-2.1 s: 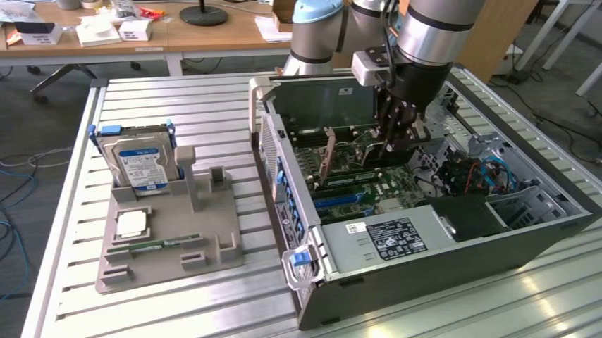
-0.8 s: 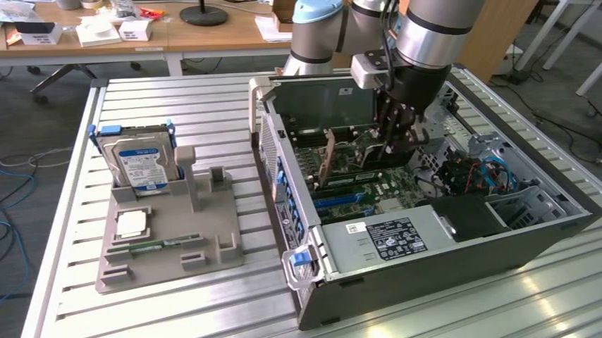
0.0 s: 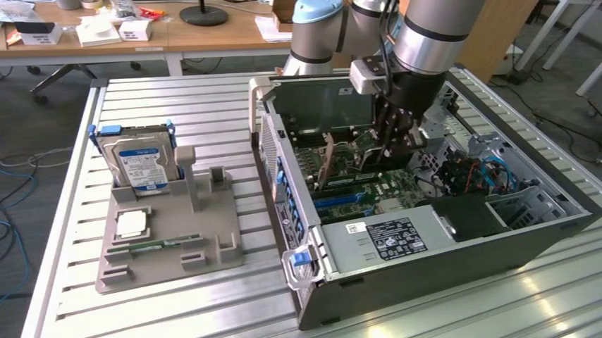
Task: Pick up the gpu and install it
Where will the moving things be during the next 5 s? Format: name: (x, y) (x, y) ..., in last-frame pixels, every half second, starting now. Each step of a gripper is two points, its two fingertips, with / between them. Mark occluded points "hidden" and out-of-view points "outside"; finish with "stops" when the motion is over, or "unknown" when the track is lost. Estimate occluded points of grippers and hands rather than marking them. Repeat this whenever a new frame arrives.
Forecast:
graphics card: (366, 160) (365, 162) (364, 164) (363, 165) (362, 165) (361, 166) (360, 166) (359, 168) stops
robot gripper: (391, 159)/(388, 151) (390, 161)/(386, 153) (389, 163)/(385, 155) (388, 164)/(385, 157) (387, 164)/(383, 157) (386, 165)/(382, 157) (385, 166)/(381, 159) (384, 167)/(380, 160) stops

